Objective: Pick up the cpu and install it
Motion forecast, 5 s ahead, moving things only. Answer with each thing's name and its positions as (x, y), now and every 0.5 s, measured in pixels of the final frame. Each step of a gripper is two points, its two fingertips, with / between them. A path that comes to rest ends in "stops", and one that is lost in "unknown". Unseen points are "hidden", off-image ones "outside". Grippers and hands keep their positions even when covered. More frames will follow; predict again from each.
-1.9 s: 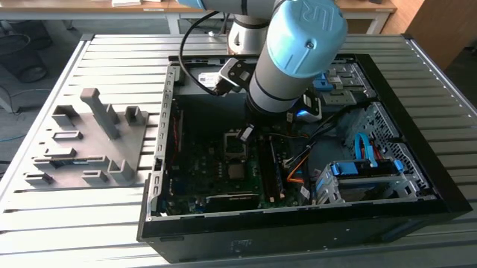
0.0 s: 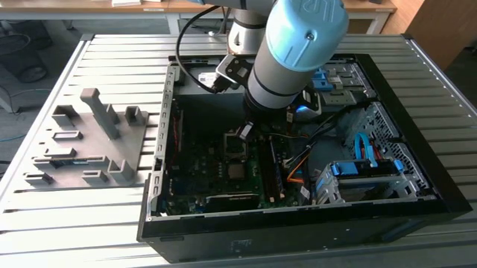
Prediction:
metal CPU socket load plate: (236, 145) (236, 145) (236, 146) (236, 146) (236, 146) (236, 146) (236, 147) (236, 148) (236, 151) (236, 154) (236, 163)
gripper: (250, 130)/(250, 130) (249, 129)/(249, 129) (249, 128)/(249, 128) (249, 128)/(248, 128) (248, 127)/(248, 127) (248, 127)/(248, 127) (248, 129)/(248, 129) (248, 133)/(248, 133) (249, 140)/(249, 140) (249, 145)/(249, 145) (249, 147)/(249, 147)

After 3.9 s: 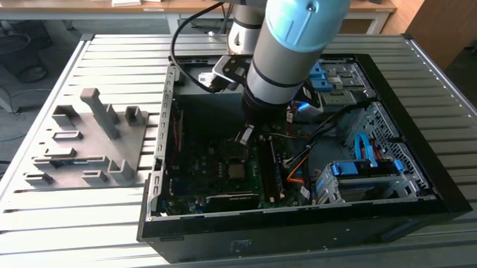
metal CPU socket load plate: (236, 150) (236, 153) (236, 161) (236, 172) stops
gripper: (249, 139)/(249, 139) (249, 144)/(249, 144) (249, 147)/(249, 147) (249, 148)/(249, 148) (249, 151)/(248, 151) (249, 148)/(249, 148) (249, 142)/(249, 142) (249, 138)/(249, 138) (248, 133)/(248, 133) (248, 136)/(248, 136) (248, 140)/(248, 140)

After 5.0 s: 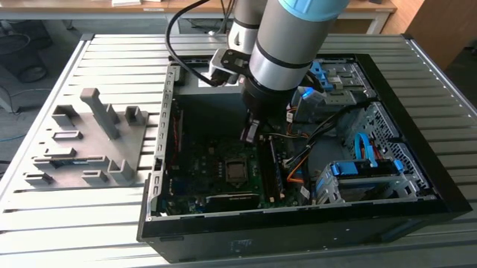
gripper: (248, 140)/(248, 140) (248, 141)/(248, 141) (251, 141)/(251, 141) (256, 141)/(256, 141) (256, 141)/(256, 141) (257, 141)/(257, 141) (258, 141)/(258, 141) (259, 141)/(259, 141) (259, 139)/(259, 139) (258, 135)/(258, 135) (257, 131)/(257, 131)

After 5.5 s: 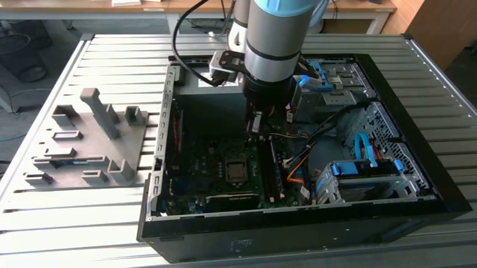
gripper: (256, 132)/(256, 132) (255, 133)/(254, 133) (254, 136)/(254, 136) (255, 143)/(255, 143) (255, 145)/(255, 145) (255, 147)/(255, 147) (255, 149)/(255, 149) (254, 151)/(254, 151) (254, 153)/(254, 153) stops

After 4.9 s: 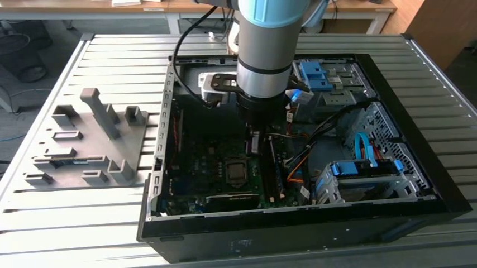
thin metal socket lever: (247, 156) (248, 157) (248, 159) (248, 160) (248, 162) (248, 164) (249, 166) (249, 169) (249, 171) stops
gripper: (253, 155)/(253, 155) (253, 157)/(253, 157) (252, 159)/(252, 159) (252, 161)/(252, 161) (251, 164)/(251, 165) (250, 168)/(250, 168) (251, 171)/(251, 171) (251, 175)/(251, 175) (251, 178)/(251, 178) stops

